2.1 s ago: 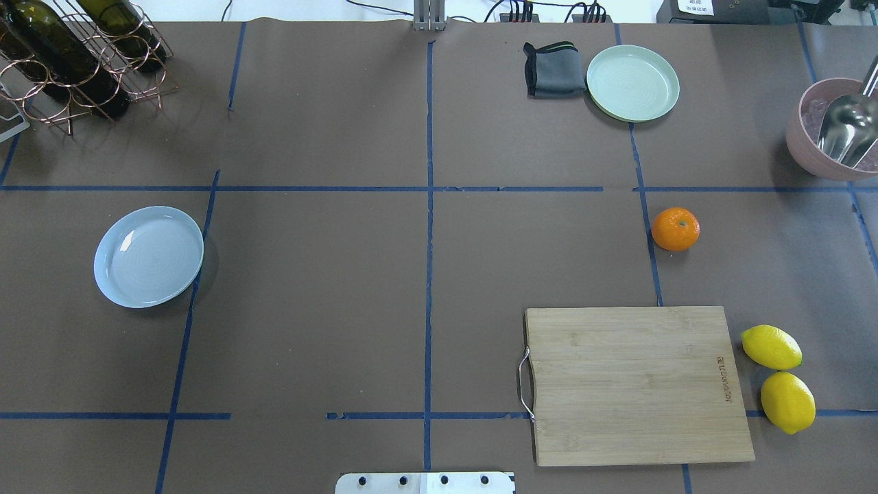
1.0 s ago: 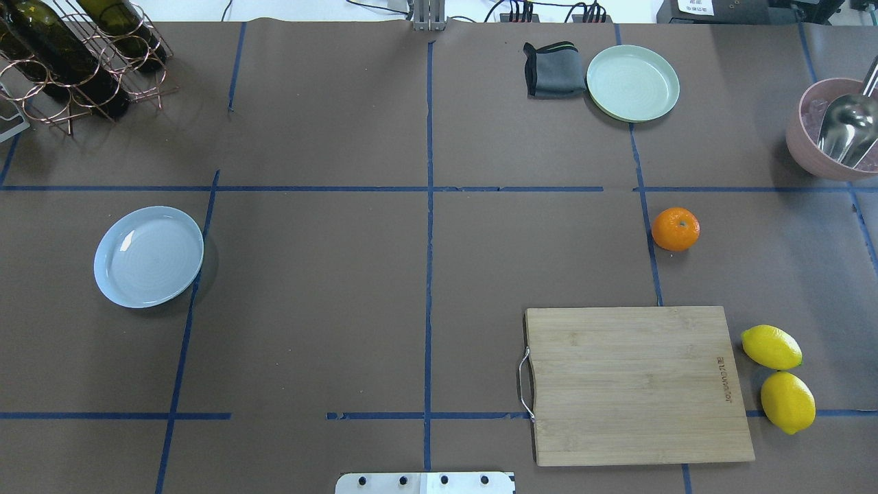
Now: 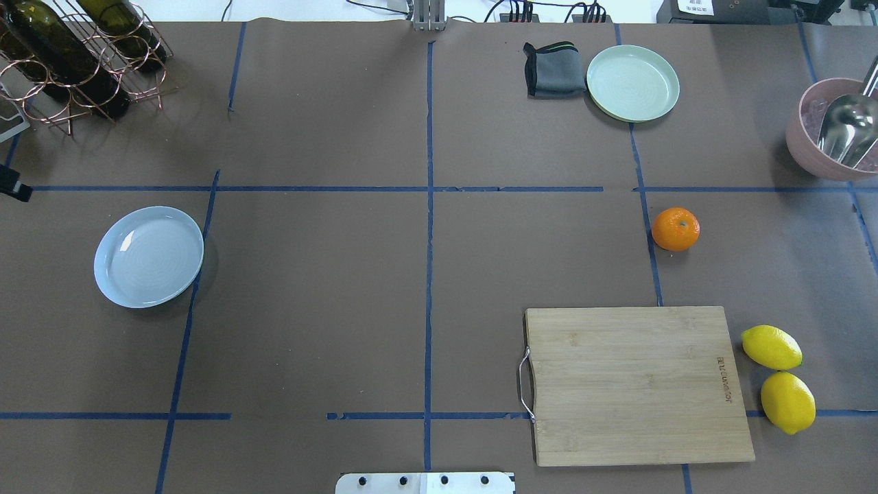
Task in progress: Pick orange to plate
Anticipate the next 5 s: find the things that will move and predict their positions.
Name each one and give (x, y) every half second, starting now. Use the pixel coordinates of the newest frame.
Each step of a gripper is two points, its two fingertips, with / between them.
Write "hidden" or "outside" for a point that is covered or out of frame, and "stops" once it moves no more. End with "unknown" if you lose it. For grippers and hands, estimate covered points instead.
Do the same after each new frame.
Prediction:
light blue plate: (148, 257) (148, 257) (148, 257) (148, 257) (151, 258) (194, 258) (313, 240) (412, 266) (431, 275) stops
robot's left gripper: outside/(27, 196) (40, 223)/(89, 227) (63, 250)/(106, 255) (85, 259)/(113, 263) (99, 261)/(115, 264) (170, 241)/(172, 241) (306, 245)/(308, 245) (372, 272)/(373, 271) (381, 279)/(384, 278) (376, 265)/(410, 260) (368, 263)/(413, 256)
robot's right gripper: outside outside outside outside outside outside outside outside outside (824, 211)/(867, 208) (713, 214)/(760, 215)

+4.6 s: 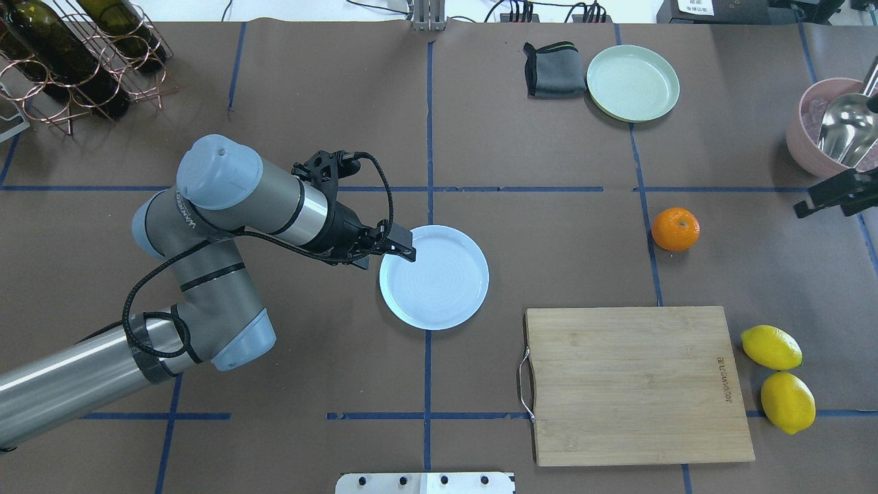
orange: (675, 229) (675, 229) (675, 229) (675, 229) (675, 229) (675, 229) (647, 223) (548, 226) (451, 248) (433, 262) (436, 267)
robot's left gripper: (374, 264)/(413, 258) (367, 263)/(411, 256) (364, 263)/(408, 256) (363, 263)/(407, 256) (363, 263)/(407, 256) (363, 262)/(407, 255) (362, 258)/(407, 251) (324, 239)/(367, 231) (272, 227)/(313, 224) stops
robot's right gripper: (799, 212)/(843, 210) (702, 217)/(749, 217) (673, 229)/(721, 229) (653, 227)/(701, 225) (654, 225)/(702, 224) (654, 231)/(700, 229) (636, 225)/(674, 225) (520, 224)/(558, 229) (426, 242)/(465, 251) (413, 259)/(452, 268) (419, 264)/(458, 273)

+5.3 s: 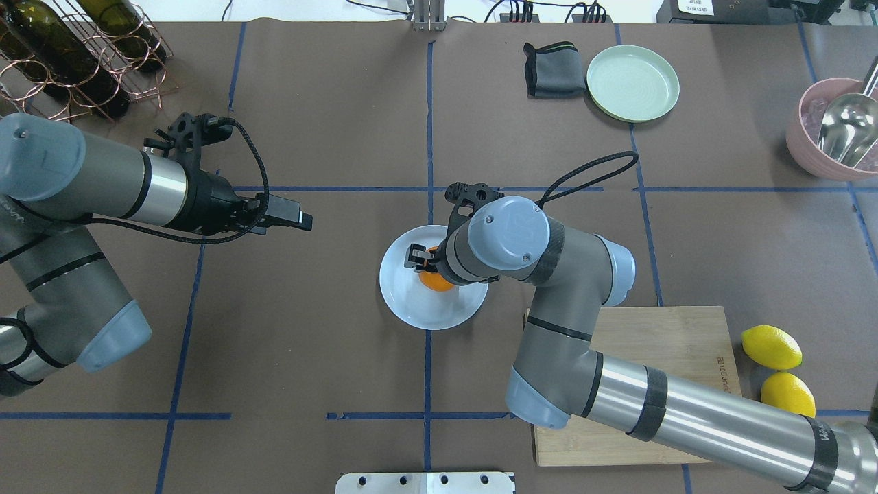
robot's left gripper: (269, 227)/(311, 224) (265, 226)/(307, 223) (187, 209)/(228, 217) (58, 173)/(99, 194) outside outside outside outside outside outside outside
robot's right gripper: (418, 270)/(460, 278) (423, 262)/(474, 272) (541, 196)/(593, 212) (719, 161)/(768, 164) (832, 154)/outside outside outside outside outside outside outside

